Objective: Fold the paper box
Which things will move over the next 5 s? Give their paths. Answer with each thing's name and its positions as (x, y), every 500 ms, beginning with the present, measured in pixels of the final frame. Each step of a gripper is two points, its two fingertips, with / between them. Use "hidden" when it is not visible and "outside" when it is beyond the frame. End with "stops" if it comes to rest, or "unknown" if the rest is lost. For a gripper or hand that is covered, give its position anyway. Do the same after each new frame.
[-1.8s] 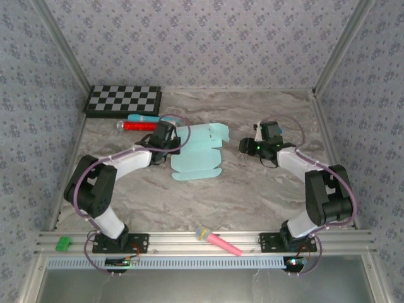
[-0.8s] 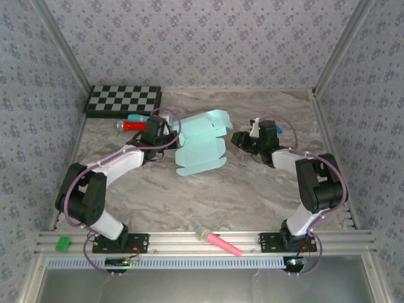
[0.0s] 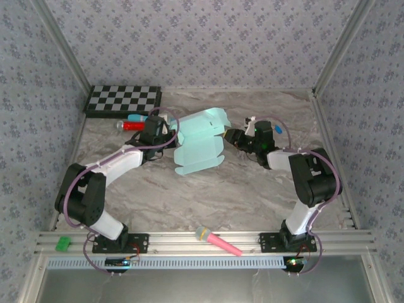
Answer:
robot's right gripper: (224, 134)/(228, 137) (232, 136)/(237, 138) (225, 139)/(230, 139) (221, 132)/(227, 132) (223, 133)/(231, 133) (223, 134)/(230, 134) (217, 131)/(223, 131) (212, 132)/(218, 132) (215, 133)/(223, 133) (239, 127)/(248, 126) (243, 129)/(251, 128)

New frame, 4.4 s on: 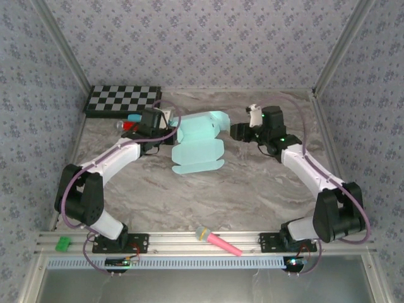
robot's right gripper: (231, 129)/(240, 128) (246, 129)/(254, 128) (231, 129)/(238, 125) (221, 131)/(227, 126) (217, 132)/(222, 127) (223, 129)/(229, 125) (225, 132)/(231, 127) (224, 137)/(229, 132) (216, 138)/(221, 132) (212, 136)/(218, 130) (211, 128)/(218, 123)

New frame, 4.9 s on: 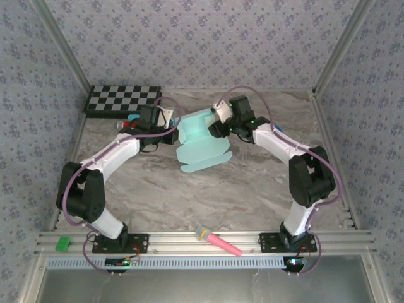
light teal paper box: (201, 141) (203, 140) (205, 143) (206, 149) (205, 149) (201, 149) (199, 149) (198, 149) (197, 150) (194, 152) (194, 153)
robot's left gripper: (177, 135)/(177, 135) (177, 134)/(177, 134) (180, 137)/(180, 137) (182, 147)/(182, 147) (179, 145)/(184, 145) (178, 141)/(185, 141) (178, 138)/(185, 138) (182, 137)/(183, 137) (179, 140)/(179, 140) (175, 146)/(175, 146) (175, 148)/(175, 148)
robot's right gripper: (211, 128)/(218, 122) (212, 130)/(218, 126) (212, 134)/(219, 129) (215, 135)/(223, 132) (216, 135)/(223, 132) (215, 136)/(222, 133) (214, 136)/(221, 133) (214, 137)/(222, 135) (217, 137)/(226, 134) (222, 137)/(233, 133) (223, 143)/(232, 141)

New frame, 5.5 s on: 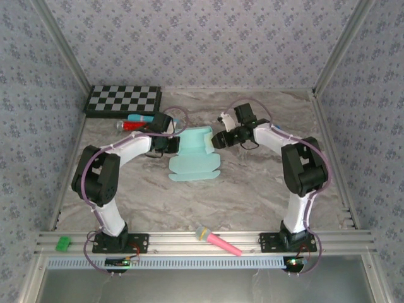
light teal paper box: (194, 153) (197, 152) (199, 151) (200, 150) (203, 150) (203, 151) (200, 152) stops
robot's right gripper: (213, 143)/(221, 140) (209, 145)/(217, 142) (211, 143)/(219, 140) (211, 142)/(219, 138) (209, 138)/(218, 134) (211, 141)/(218, 138) (209, 143)/(218, 140) (206, 140)/(216, 136) (209, 146)/(220, 142) (220, 141)/(232, 138) (221, 147)/(230, 145)

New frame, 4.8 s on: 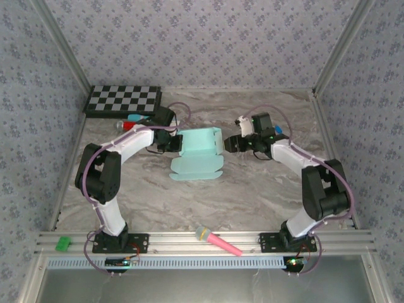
light teal paper box: (198, 153) (199, 152) (201, 152) (203, 152) stops
robot's left gripper: (178, 149)/(178, 149) (179, 149)/(179, 149) (179, 149)/(179, 149) (180, 150)/(181, 150) (181, 151)/(181, 151) (183, 150)/(183, 150) (184, 151)/(184, 151) (184, 150)/(185, 150) (184, 150)/(184, 150) (183, 150)/(183, 150) (186, 154)/(186, 154)
robot's right gripper: (225, 144)/(235, 142) (217, 144)/(225, 141) (212, 143)/(220, 140) (215, 143)/(219, 142) (216, 142)/(219, 140) (218, 143)/(221, 142) (220, 142)/(222, 141) (222, 142)/(223, 141) (220, 143)/(225, 142) (212, 142)/(227, 138) (219, 134)/(234, 131)

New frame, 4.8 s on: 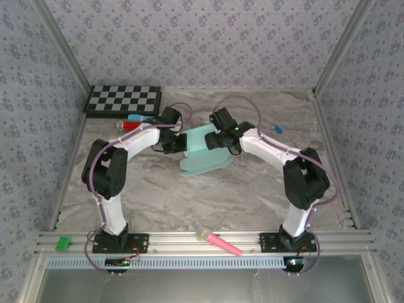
robot's left gripper: (183, 150)/(184, 150) (187, 160)/(187, 160) (189, 167)/(189, 167) (189, 172)/(192, 168) (184, 170)/(194, 158) (170, 149)/(182, 145) (172, 151)/(174, 151) (178, 163)/(179, 162) (188, 175)/(190, 174) (173, 158)/(177, 157) (178, 135)/(178, 135)
robot's right gripper: (211, 141)/(226, 137) (236, 132)/(252, 131) (255, 144)/(271, 145) (248, 148)/(264, 149) (236, 147)/(250, 148) (225, 153)/(238, 155) (219, 158)/(225, 159) (217, 154)/(223, 155) (216, 152)/(222, 153) (235, 133)/(242, 134) (241, 160)/(248, 160)

